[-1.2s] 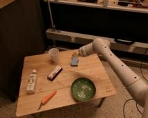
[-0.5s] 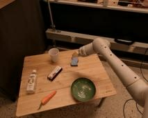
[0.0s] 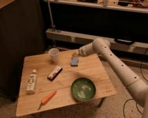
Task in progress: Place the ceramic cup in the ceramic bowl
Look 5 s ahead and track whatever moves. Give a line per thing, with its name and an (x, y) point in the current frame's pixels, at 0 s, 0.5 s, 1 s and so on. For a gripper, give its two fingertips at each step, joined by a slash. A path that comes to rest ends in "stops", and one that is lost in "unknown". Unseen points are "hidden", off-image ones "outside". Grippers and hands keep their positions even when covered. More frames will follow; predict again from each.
robot's right gripper: (74, 56)/(73, 57) (74, 56)/(73, 57) (77, 52)/(76, 52) (77, 49)/(72, 51) (77, 47)/(67, 52) (75, 46)/(65, 51) (71, 46)/(61, 50) (69, 47)/(58, 49) (68, 48)/(57, 50) (66, 49)/(55, 51) (64, 50)/(54, 53)

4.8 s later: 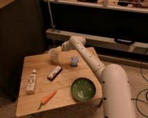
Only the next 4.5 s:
white ceramic cup: (54, 55) (54, 55) (54, 55) (54, 55) (55, 54) (57, 51) (69, 58) (81, 69) (91, 84) (86, 84)
robot's right gripper: (65, 50)/(54, 52) (63, 51)/(53, 53) (63, 51)/(53, 54) (60, 52)/(54, 53) (57, 52)/(56, 52) (62, 49)/(61, 49) (73, 56)/(73, 56) (87, 67)/(86, 67) (96, 81)/(95, 82) (94, 78)/(87, 84)

